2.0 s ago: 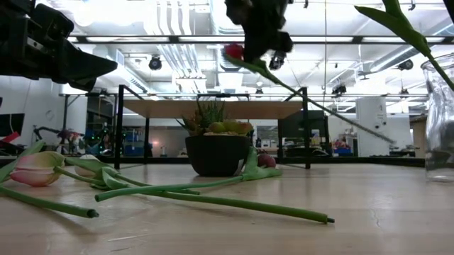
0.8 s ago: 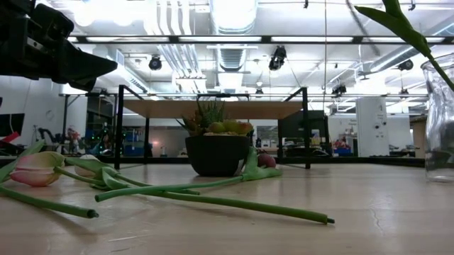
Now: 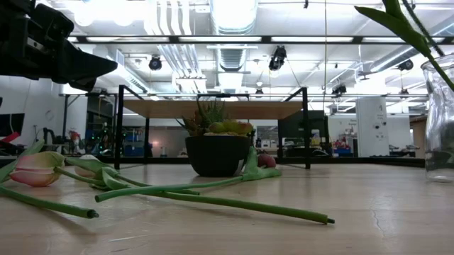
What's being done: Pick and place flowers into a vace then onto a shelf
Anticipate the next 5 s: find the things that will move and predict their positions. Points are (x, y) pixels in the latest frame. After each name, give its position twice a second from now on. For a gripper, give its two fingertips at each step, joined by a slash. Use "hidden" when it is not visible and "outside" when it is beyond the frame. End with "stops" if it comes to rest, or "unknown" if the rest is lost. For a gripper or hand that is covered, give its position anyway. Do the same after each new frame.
red tulip: (414, 17) (406, 16) (411, 20) (416, 24) (418, 33) (419, 35) (419, 36) (416, 37) (413, 38) stops

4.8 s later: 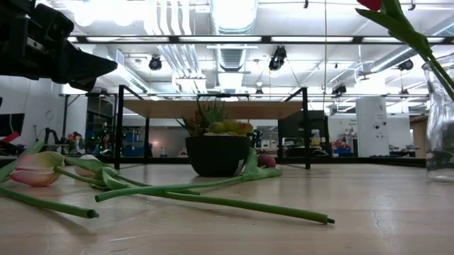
robot's right gripper: outside outside outside outside outside outside (235, 25)/(255, 46) (233, 56)/(251, 79) (250, 91)/(268, 110) (246, 113)/(265, 129) (222, 131)/(253, 151)

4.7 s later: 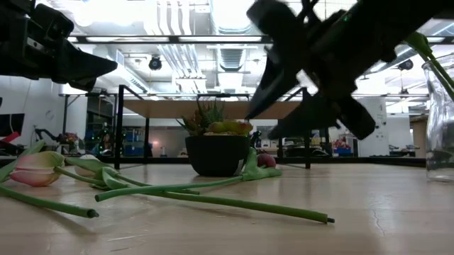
dusky red tulip: (216, 182) (216, 182) (216, 182) (215, 182) (219, 183) (238, 184) (278, 185) (331, 186) (332, 185) (331, 183) (311, 150)
robot's right gripper: (245, 119)/(266, 136) (209, 141)/(244, 160) (220, 138)/(255, 154) (233, 172)/(264, 180) (242, 183)/(264, 188) (255, 188)/(262, 189) (272, 186)/(277, 186) (308, 181)/(315, 179) (306, 185)/(325, 180) (327, 189)/(330, 188) (333, 158)/(333, 158)

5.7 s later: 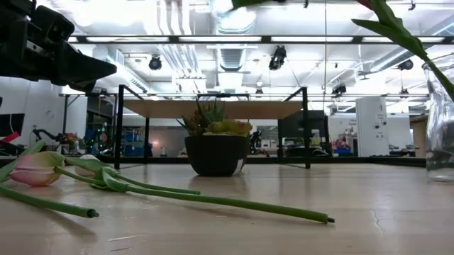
dusky red tulip: (259, 1) hidden hidden hidden hidden (438, 16) (432, 19) (421, 27) (420, 36) (420, 37) (424, 35)
robot's right gripper: (280, 4)/(280, 4) outside outside outside outside outside outside outside (401, 5)/(401, 5) (404, 6)/(401, 8) outside/(396, 8)

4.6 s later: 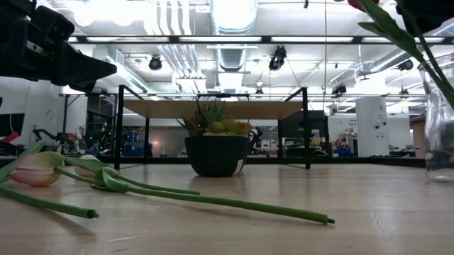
dusky red tulip: (420, 37) (425, 35) (428, 33) (428, 33) (429, 33) (432, 33) stops
robot's right gripper: (405, 5)/(400, 8) outside/(399, 3) outside outside outside outside (322, 24)/(322, 24) (324, 44)/(324, 44) (325, 72)/(325, 72) (334, 81)/(333, 82) (341, 63)/(340, 64)

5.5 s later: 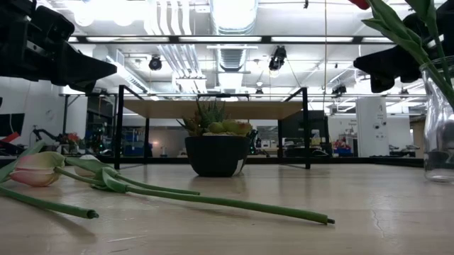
robot's left gripper: (113, 74)/(113, 74) (113, 74)/(113, 74) (113, 74)/(113, 74) (113, 74)/(113, 74) (113, 75)/(113, 75) (120, 48)/(114, 40) (121, 14)/outside (169, 12)/outside (179, 31)/(189, 20) (163, 61)/(179, 44) (139, 91)/(166, 77)
robot's right gripper: (355, 62)/(354, 63) (355, 68)/(354, 69) (354, 67)/(352, 68) (353, 62)/(352, 63) (353, 64)/(352, 65) (352, 72)/(351, 73) (348, 75)/(347, 76) (348, 76)/(347, 76) (348, 80)/(348, 80) (348, 78)/(347, 79) (347, 67)/(346, 68)

